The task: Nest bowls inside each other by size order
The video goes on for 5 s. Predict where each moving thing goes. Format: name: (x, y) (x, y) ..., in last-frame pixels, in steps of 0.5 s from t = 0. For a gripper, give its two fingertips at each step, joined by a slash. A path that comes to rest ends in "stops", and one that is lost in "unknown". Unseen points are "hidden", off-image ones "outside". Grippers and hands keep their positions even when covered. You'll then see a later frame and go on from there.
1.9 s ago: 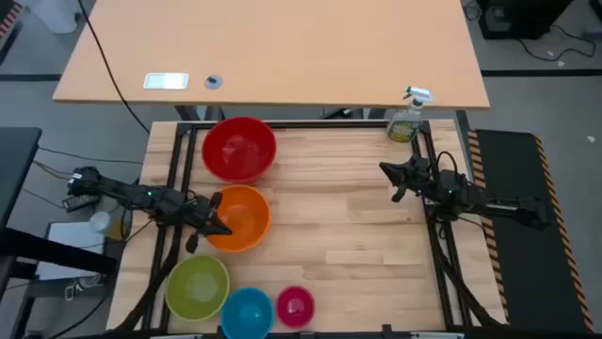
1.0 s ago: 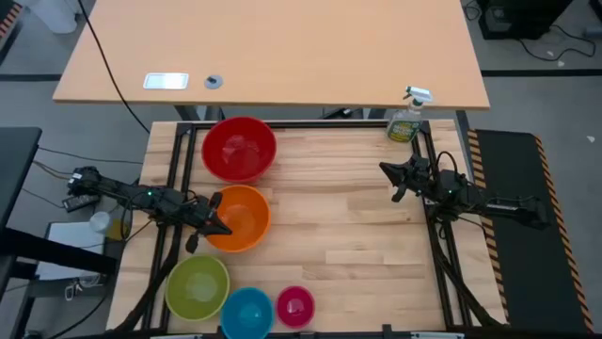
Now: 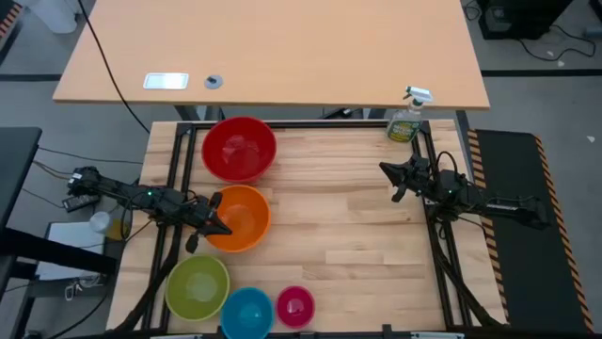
orange bowl: (236, 218) (236, 218) (236, 218) (236, 218) (236, 218) (236, 218) (235, 218) (243, 221) (245, 213) (245, 202) (243, 187)
robot's left gripper: (231, 233)/(231, 234) (232, 230)/(232, 231) (235, 222)/(234, 222) (234, 215)/(234, 216) (236, 230)/(235, 232) (227, 226)/(224, 231) (230, 226)/(227, 232) (240, 231)/(238, 237) (241, 230)/(239, 236) (222, 219)/(219, 225) (220, 213)/(218, 219)
robot's right gripper: (380, 164)/(380, 163) (380, 164)/(380, 163) (382, 161)/(382, 161) (384, 164)/(384, 164) (324, 179)/(324, 179) (276, 200)/(281, 191) (264, 210)/(272, 199) (266, 208)/(271, 202) (268, 207)/(269, 206) (266, 190)/(266, 189) (253, 149)/(254, 148)

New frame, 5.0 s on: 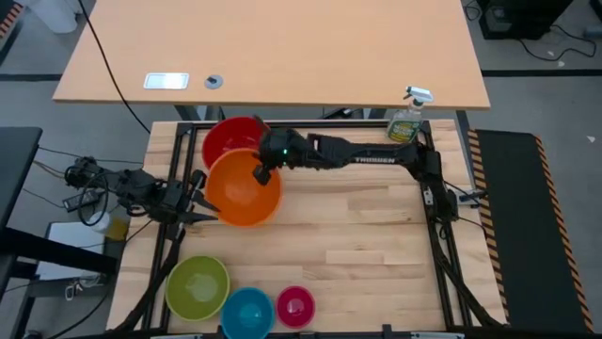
red bowl: (239, 150) (239, 150) (239, 150) (239, 150) (243, 156) (245, 160) stops
orange bowl: (243, 187) (235, 156) (233, 149) (234, 147) (243, 152) (250, 155) (250, 155) (249, 155) (247, 157) stops
robot's left gripper: (220, 213)/(218, 219) (223, 178)/(224, 184) (211, 138)/(213, 140) (193, 120)/(195, 122) (218, 149)/(219, 152) (218, 154)/(220, 156) (223, 165)/(224, 168) (226, 167)/(226, 170) (227, 172)/(227, 174) (228, 188)/(228, 191) (223, 237)/(222, 240)
robot's right gripper: (253, 149)/(254, 148) (250, 120)/(252, 119) (253, 121)/(254, 120) (254, 121)/(255, 120) (260, 129)/(262, 127) (259, 130)/(265, 125) (274, 129)/(281, 122) (272, 134)/(278, 128) (276, 145)/(281, 139) (273, 150)/(278, 142) (273, 203)/(274, 193)

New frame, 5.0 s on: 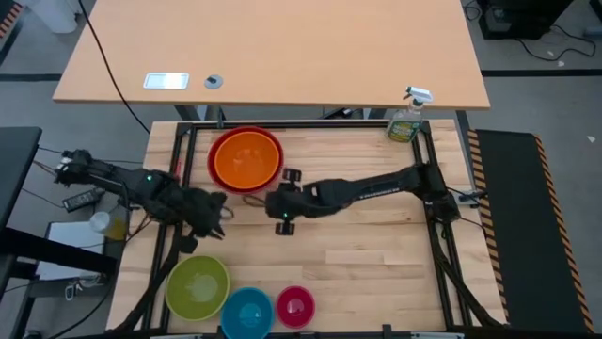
green bowl: (198, 287) (198, 287) (198, 286) (195, 277) (199, 255) (213, 228) (241, 190) (246, 151) (245, 154) stops
robot's left gripper: (223, 237)/(222, 240) (223, 255)/(215, 266) (220, 253)/(214, 262) (210, 254)/(210, 254) (212, 231)/(212, 231) (223, 200)/(223, 200) (242, 160)/(242, 160) (240, 125)/(240, 125) (239, 134)/(239, 134) (240, 126)/(242, 135) (245, 119)/(246, 131)
robot's right gripper: (273, 203)/(274, 193) (296, 215)/(298, 205) (292, 215)/(295, 205) (290, 215)/(293, 205) (294, 218)/(297, 208) (296, 222)/(299, 212) (306, 217)/(308, 207) (304, 221)/(306, 211) (302, 221)/(305, 212) (298, 218)/(301, 209) (304, 217)/(306, 207)

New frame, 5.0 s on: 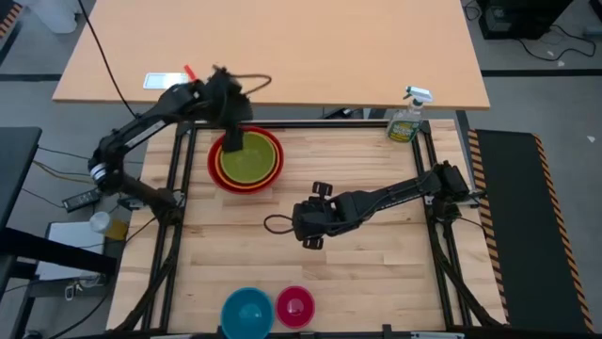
blue bowl: (247, 314) (247, 314) (247, 314) (247, 314) (243, 309) (233, 296) (237, 248) (244, 196) (244, 157) (244, 152) (245, 156)
robot's left gripper: (245, 119)/(246, 131) (238, 191)/(235, 202) (239, 265)/(234, 276) (247, 281)/(245, 293) (246, 281)/(244, 292) (239, 272)/(239, 273) (239, 223)/(239, 224) (238, 172)/(238, 173) (233, 131)/(234, 132) (235, 132)/(236, 133) (238, 134)/(240, 139)
robot's right gripper: (304, 217)/(306, 207) (306, 213)/(308, 203) (311, 204)/(313, 195) (307, 200)/(310, 191) (303, 206)/(306, 197) (310, 216)/(312, 206) (330, 214)/(333, 206) (326, 217)/(328, 211) (317, 225)/(319, 218) stops

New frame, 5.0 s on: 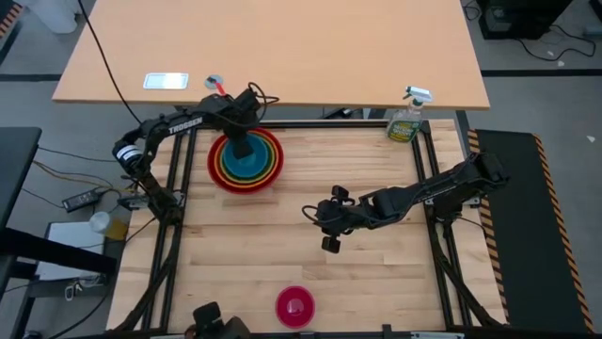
small pink bowl: (295, 307) (295, 307) (295, 307) (295, 307) (295, 307) (295, 307) (296, 307) (300, 305) (303, 303) (296, 281) (265, 234)
robot's left gripper: (238, 134)/(240, 139) (244, 133)/(244, 144) (236, 141)/(236, 150) (242, 135)/(242, 144) (263, 190)/(259, 201) (252, 222)/(247, 233) (242, 234)/(239, 245) (239, 232)/(236, 243) stops
robot's right gripper: (313, 224)/(315, 217) (312, 222)/(314, 216) (310, 222)/(311, 216) (309, 222)/(310, 215) (313, 224)/(315, 217) (301, 273)/(301, 266) (287, 298)/(286, 285) (297, 294)/(296, 282) (302, 288)/(302, 287) (296, 270)/(296, 268) (267, 216)/(267, 215)

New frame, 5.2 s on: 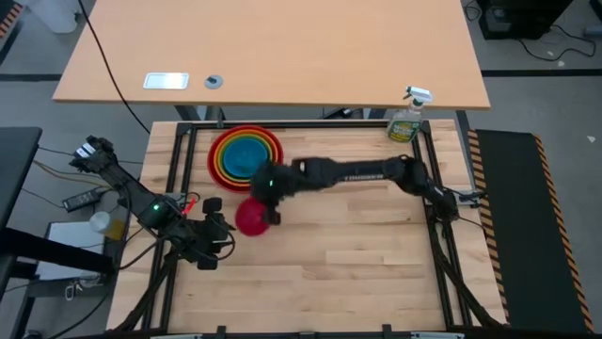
small pink bowl: (253, 217) (241, 162) (247, 158) stops
robot's left gripper: (236, 230)/(235, 241) (237, 230)/(236, 241) (239, 223)/(239, 234) (240, 214)/(241, 225) (236, 196)/(238, 206) (247, 181)/(248, 192) (243, 184)/(243, 195) (231, 183)/(231, 193) (231, 187)/(231, 197) (237, 198)/(237, 208) (235, 201)/(234, 211)
robot's right gripper: (255, 202)/(255, 200) (245, 144)/(245, 142) (253, 148)/(253, 147) (257, 149)/(259, 146) (272, 148)/(276, 140) (295, 168)/(299, 159) (337, 164)/(342, 156) (365, 164)/(369, 158) (371, 168)/(375, 164) (371, 171)/(375, 165) (375, 171)/(379, 166)

